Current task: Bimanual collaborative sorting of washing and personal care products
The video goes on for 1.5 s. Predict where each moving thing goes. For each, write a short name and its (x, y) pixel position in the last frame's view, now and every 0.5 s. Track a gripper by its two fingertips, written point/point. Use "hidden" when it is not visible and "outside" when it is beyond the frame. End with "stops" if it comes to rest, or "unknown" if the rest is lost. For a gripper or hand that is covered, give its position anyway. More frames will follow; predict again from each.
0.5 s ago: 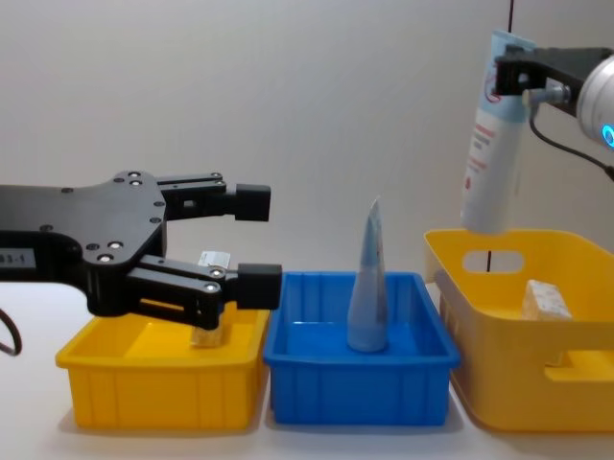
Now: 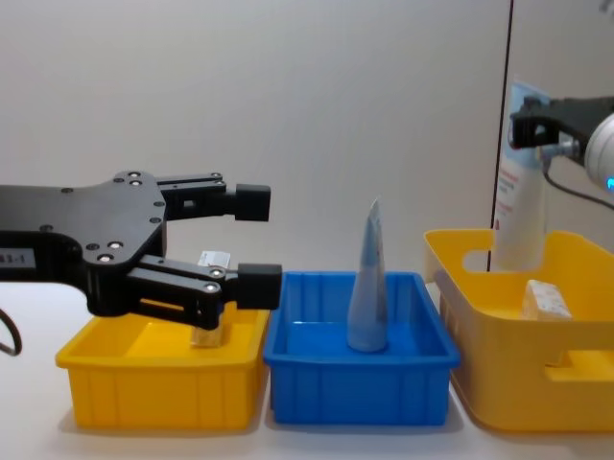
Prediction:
white and light blue tube with red print: (522, 179) (526, 265) (555, 286) (583, 307)
right gripper: (513, 129)/(526, 115) (512, 177)/(523, 163) (499, 155)/(546, 140) (486, 133)/(570, 117)

